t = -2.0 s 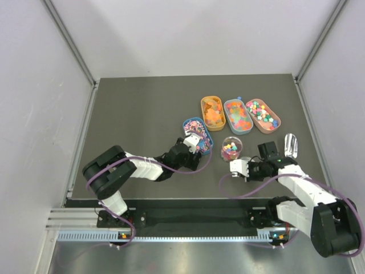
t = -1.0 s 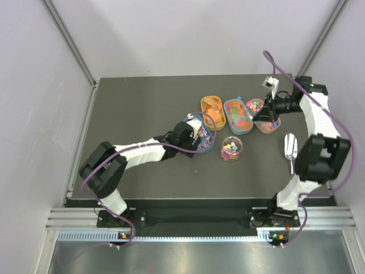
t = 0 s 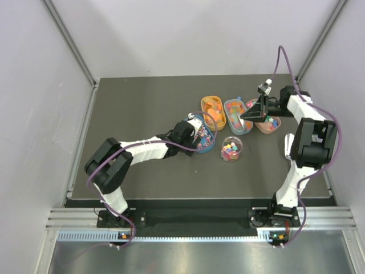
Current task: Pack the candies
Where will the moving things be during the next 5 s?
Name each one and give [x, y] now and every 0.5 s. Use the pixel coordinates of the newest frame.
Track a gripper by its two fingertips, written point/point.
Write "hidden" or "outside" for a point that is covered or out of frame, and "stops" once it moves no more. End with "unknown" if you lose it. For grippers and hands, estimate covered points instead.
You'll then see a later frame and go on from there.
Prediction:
clear candy jar: [232, 149] [232, 149] [232, 149] [232, 149] [232, 149] [232, 149] [232, 149] [232, 149] [232, 149] [229, 151] [223, 155]
round silver jar lid: [240, 121] [230, 139] [234, 140] [235, 140] [233, 137] [231, 130] [227, 134] [224, 137] stops
robot's left gripper: [179, 140]/[192, 148] [179, 139]/[191, 148] [179, 139]/[192, 148] [179, 141]/[192, 150] [181, 140]/[193, 149] [180, 139]/[192, 148] [181, 114]/[195, 122] [173, 103]/[185, 110] [156, 100]/[169, 105] [156, 94]/[169, 100] [154, 97]/[168, 103]
robot's right gripper: [239, 117]/[239, 118] [230, 138]/[230, 138] [239, 133]/[238, 134] [242, 135]/[242, 140] [242, 137]/[244, 142] [249, 135]/[252, 138] [258, 106]/[271, 93] [234, 109]/[239, 102] [241, 125]/[241, 120] [243, 140]/[242, 135] [233, 149]/[232, 144]

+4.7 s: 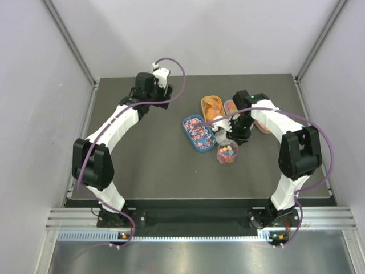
clear candy jar: [227, 152] [220, 157] stops
round silver jar lid: [224, 137] [224, 138] [224, 138] [224, 137] [225, 137] [225, 136] [244, 120] [244, 131] [243, 145] [244, 151] [245, 153]
robot's left gripper: [156, 95]/[169, 100] [153, 98]/[166, 104] [151, 103]/[164, 108] [148, 105]/[161, 110] [148, 107]/[162, 112] [150, 109]/[163, 114] [155, 105]/[167, 110] [155, 109]/[168, 113] [155, 113]/[167, 118] [155, 117]/[167, 122] [154, 117]/[167, 122]
robot's right gripper: [239, 144]/[238, 139] [236, 150]/[235, 145] [236, 143]/[234, 139] [232, 144]/[230, 141] [231, 145]/[229, 143] [231, 138]/[231, 138] [236, 130]/[236, 130] [250, 129]/[250, 129] [245, 143]/[245, 143] [245, 149]/[245, 149] [251, 146]/[251, 146]

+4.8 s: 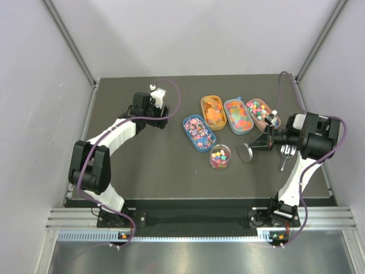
metal scoop: [287, 151] [289, 155] [290, 159] [289, 159] [288, 156] [287, 156] [288, 158] [287, 154] [287, 156] stops
robot's left gripper: [154, 117]/[166, 122] [155, 117]/[167, 121] [157, 116]/[170, 122] [166, 133]/[177, 140] [156, 134]/[168, 138] [157, 136]/[169, 139] [157, 135]/[169, 139] [156, 135]/[168, 139] [156, 135]/[168, 139] [157, 135]/[169, 139] [169, 149]/[179, 154]
robot's right gripper: [249, 146]/[249, 146] [254, 144]/[256, 147] [253, 132]/[261, 125] [247, 146]/[249, 125] [251, 163]/[247, 144] [251, 160]/[245, 142] [252, 163]/[245, 146] [251, 165]/[245, 148] [251, 164]/[245, 148] [254, 163]/[250, 146] [246, 149]/[239, 131]

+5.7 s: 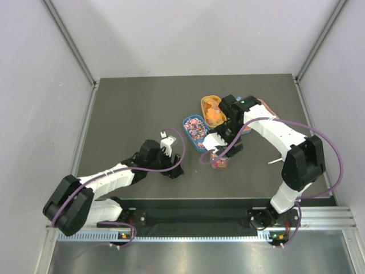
clear candy jar: [220, 157] [220, 157] [220, 157] [221, 157] [224, 158] [231, 158] [241, 156] [240, 157] [234, 159] [232, 158] [229, 158]
round silver jar lid: hidden [221, 152] [221, 153] [222, 153] [224, 154] [231, 153] hidden [236, 154] hidden hidden [229, 152]
robot's left gripper: [173, 166]/[184, 172] [178, 166]/[189, 175] [184, 168]/[195, 180] [197, 166]/[208, 180] [207, 162]/[219, 175] [220, 160]/[232, 171] [231, 158]/[244, 168] [236, 157]/[249, 166] [219, 164]/[232, 174] [220, 170]/[220, 170] [216, 168]/[223, 174]
robot's right gripper: [230, 155]/[218, 142] [229, 157]/[216, 145] [229, 157]/[216, 145] [230, 159]/[217, 147] [230, 160]/[218, 148] [238, 158]/[226, 146] [247, 156]/[236, 143] [250, 155]/[240, 142] [239, 162]/[229, 148] [239, 159]/[231, 144] [237, 160]/[231, 145]

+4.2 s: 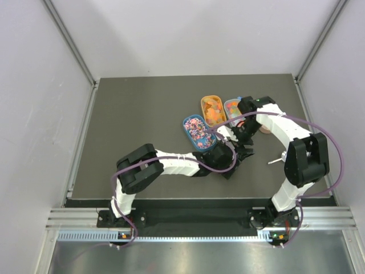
clear candy jar: [233, 158] [231, 158] [228, 158] stops
robot's left gripper: [219, 163]/[230, 174] [220, 170]/[220, 170] [200, 175]/[213, 189] [191, 154]/[205, 170] [202, 128]/[216, 147] [206, 146]/[219, 167] [192, 165]/[206, 181] [193, 177]/[209, 188] [214, 184]/[231, 196] [227, 186]/[245, 194] [233, 179]/[249, 184]
robot's right gripper: [239, 160]/[231, 146] [238, 159]/[231, 144] [234, 161]/[229, 146] [229, 159]/[226, 145] [231, 164]/[227, 145] [237, 163]/[235, 143] [248, 154]/[250, 134] [247, 154]/[251, 134] [247, 160]/[250, 142] [247, 158]/[251, 140] [249, 157]/[253, 138]

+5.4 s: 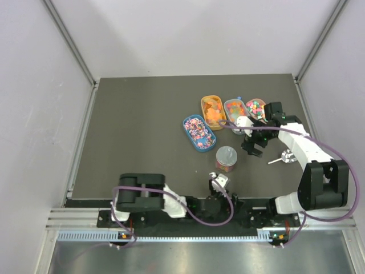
clear candy jar: [226, 159] [226, 159] [226, 153] [226, 147] [226, 147] [226, 147] [226, 147] [226, 147] [226, 147] [227, 150] [226, 159]
round silver jar lid: [226, 155] [226, 155] [227, 149] [227, 142] [227, 142] [227, 142] [227, 142] [227, 142] [227, 142] [228, 145] [226, 155]
robot's left gripper: [225, 193]/[241, 203] [196, 180]/[209, 196] [206, 167]/[220, 179] [196, 159]/[211, 166] [189, 169]/[203, 182] [174, 134]/[190, 148] [143, 119]/[160, 123] [142, 119]/[159, 123] [140, 120]/[158, 124] [141, 125]/[158, 129] [141, 131]/[159, 135]
robot's right gripper: [249, 153]/[253, 135] [245, 142]/[250, 124] [244, 148]/[249, 130] [244, 150]/[249, 132] [238, 140]/[237, 120] [227, 155]/[215, 137] [235, 152]/[222, 137] [235, 150]/[223, 135] [234, 150]/[222, 135] [233, 154]/[227, 139] [229, 164]/[229, 148]

